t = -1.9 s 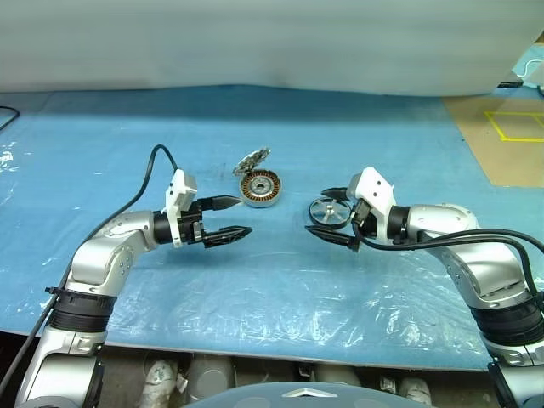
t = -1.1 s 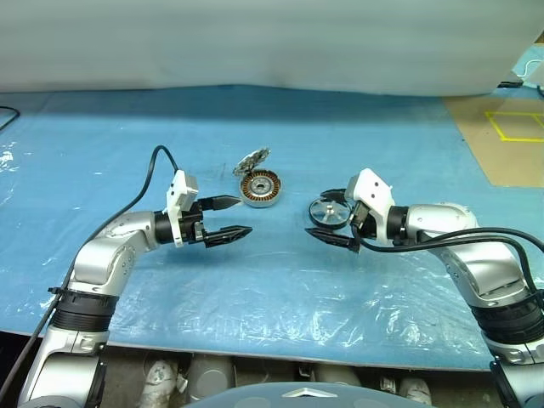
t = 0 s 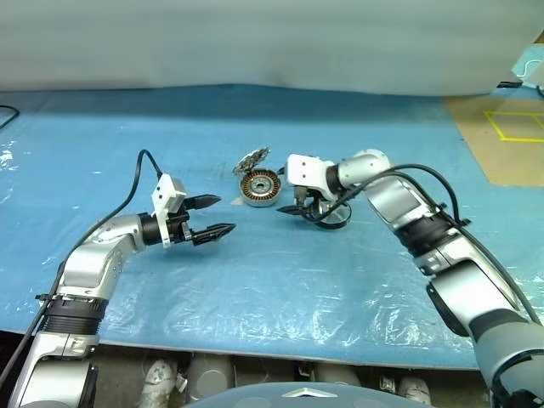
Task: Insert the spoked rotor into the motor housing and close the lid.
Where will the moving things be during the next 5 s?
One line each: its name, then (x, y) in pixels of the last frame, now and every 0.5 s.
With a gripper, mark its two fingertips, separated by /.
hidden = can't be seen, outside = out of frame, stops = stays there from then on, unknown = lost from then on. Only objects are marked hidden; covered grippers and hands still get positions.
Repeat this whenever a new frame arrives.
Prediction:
motor housing with copper coils: (260, 188) (257, 187) (254, 186) (253, 187) (252, 187) (253, 185) (276, 222) (273, 221) (268, 228) (270, 231) (271, 231)
round metal housing lid: (252, 161) (249, 159) (246, 159) (244, 159) (243, 160) (246, 157) (271, 190) (275, 185) (266, 194) (268, 199) (269, 200)
left gripper: (222, 198)/(236, 225) (224, 200)/(239, 228) (225, 202)/(241, 229) (226, 203)/(242, 230) (226, 203)/(242, 230) (229, 200)/(245, 226) (238, 201)/(253, 228) (248, 199)/(262, 224) (251, 200)/(264, 226) (243, 205)/(258, 232) (218, 213)/(233, 240)
right gripper: (277, 172)/(275, 209) (270, 170)/(274, 213) (264, 171)/(272, 213) (260, 172)/(269, 212) (259, 183)/(266, 207) (258, 182)/(264, 204) (281, 218)/(287, 241) (277, 218)/(277, 242) (270, 219)/(269, 259) (299, 219)/(298, 259) (316, 204)/(305, 233)

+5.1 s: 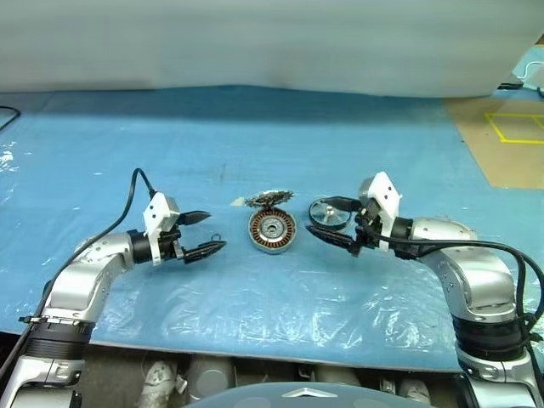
small metal ring: (215, 238) (215, 238) (215, 238) (215, 238) (215, 238) (212, 233) (220, 233) (232, 232) (268, 228) (271, 229) (273, 227)
left gripper: (212, 215)/(227, 242) (211, 220)/(226, 248) (211, 225)/(225, 254) (213, 219)/(228, 247) (213, 223)/(229, 250) (213, 228)/(218, 235) (222, 228)/(227, 237) (234, 226)/(238, 236) (269, 221)/(271, 234) (272, 224)/(274, 236) (273, 221)/(275, 233)
right gripper: (319, 201)/(305, 227) (316, 206)/(303, 235) (313, 211)/(301, 242) (292, 227)/(286, 267) (298, 223)/(291, 262) (302, 217)/(292, 253) (307, 213)/(297, 248) (314, 207)/(302, 241) (323, 211)/(307, 243) (334, 212)/(315, 242) (338, 214)/(319, 244)

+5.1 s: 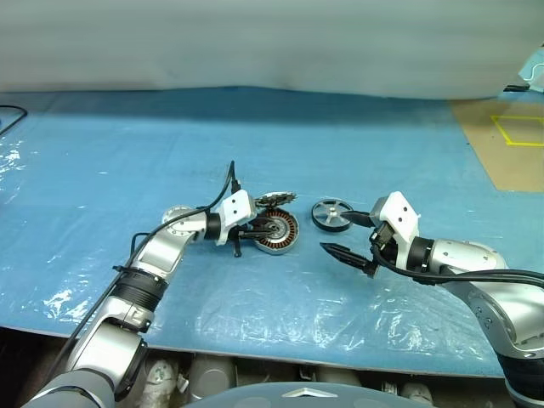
left gripper: (274, 220)/(275, 233) (274, 221)/(276, 233) (275, 222)/(277, 235) (277, 222)/(278, 236) (277, 222)/(279, 236) (276, 219)/(281, 244) (266, 226)/(268, 249) (247, 226)/(252, 248) (246, 227)/(250, 243) (245, 229)/(246, 235) (247, 229)/(248, 232)
right gripper: (339, 214)/(320, 244) (340, 214)/(320, 243) (341, 214)/(320, 243) (342, 214)/(321, 243) (343, 213)/(322, 242) (341, 213)/(321, 242) (321, 215)/(309, 233) (286, 219)/(286, 223) (271, 224)/(271, 227) (267, 224)/(267, 227) (266, 225)/(266, 228)

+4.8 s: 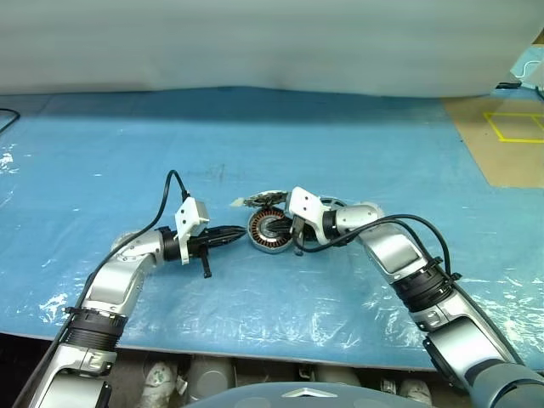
spoked rotor: (327, 214) (327, 214) (327, 214) (327, 214) (328, 214) (329, 214) (330, 214) (326, 216) (309, 233) (282, 228) (274, 217)
left gripper: (246, 229)/(246, 232) (249, 229)/(250, 232) (250, 229)/(251, 233) (253, 228)/(253, 232) (257, 227)/(257, 230) (256, 229)/(257, 232) (256, 231)/(257, 235) (252, 238)/(253, 241) (248, 236)/(249, 240) stops
right gripper: (266, 224)/(266, 228) (266, 225)/(266, 229) (275, 216)/(275, 219) (314, 206)/(315, 214) (325, 182)/(326, 208) (327, 190)/(329, 212) (329, 197)/(332, 216) (326, 204)/(329, 221) (313, 224)/(310, 240) (286, 218)/(284, 234) (280, 208)/(276, 223)

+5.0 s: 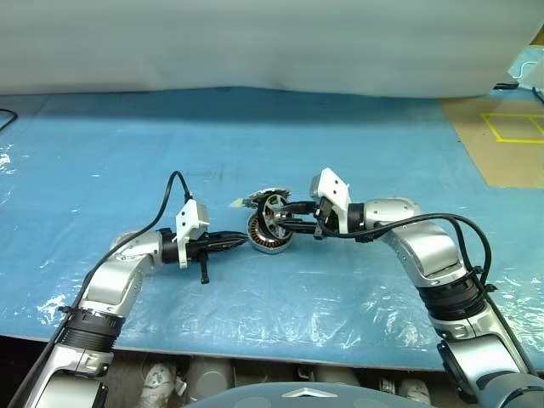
right gripper: (280, 208)/(276, 223) (275, 212)/(272, 228) (280, 206)/(277, 222) (277, 213)/(274, 229) (277, 206)/(274, 234) (278, 197)/(276, 235) (272, 204)/(269, 240) (268, 208)/(264, 243) (267, 212)/(264, 242) (275, 211)/(272, 242) (279, 206)/(275, 240)

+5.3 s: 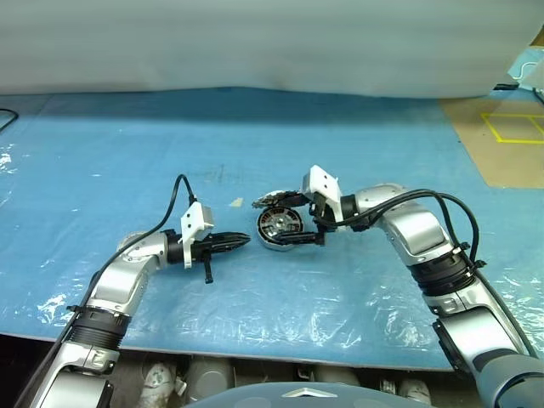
round metal housing lid: (275, 199) (275, 198) (275, 198) (273, 197) (272, 196) (272, 197) (276, 202) (279, 224) stops
left gripper: (250, 235)/(251, 239) (250, 236)/(251, 239) (251, 235)/(252, 238) (250, 234)/(251, 237) (249, 233)/(250, 237) (247, 229)/(248, 233) (242, 230)/(243, 233) (242, 226)/(243, 229) (242, 224)/(243, 228) stops
right gripper: (277, 201)/(273, 237) (276, 211)/(274, 234) (274, 224)/(274, 230) (287, 210)/(287, 213) (313, 186)/(313, 189) (297, 167)/(297, 171) (264, 184)/(264, 188) (275, 219)/(275, 223) (277, 210)/(273, 225) (278, 202)/(271, 227) (280, 196)/(269, 229)

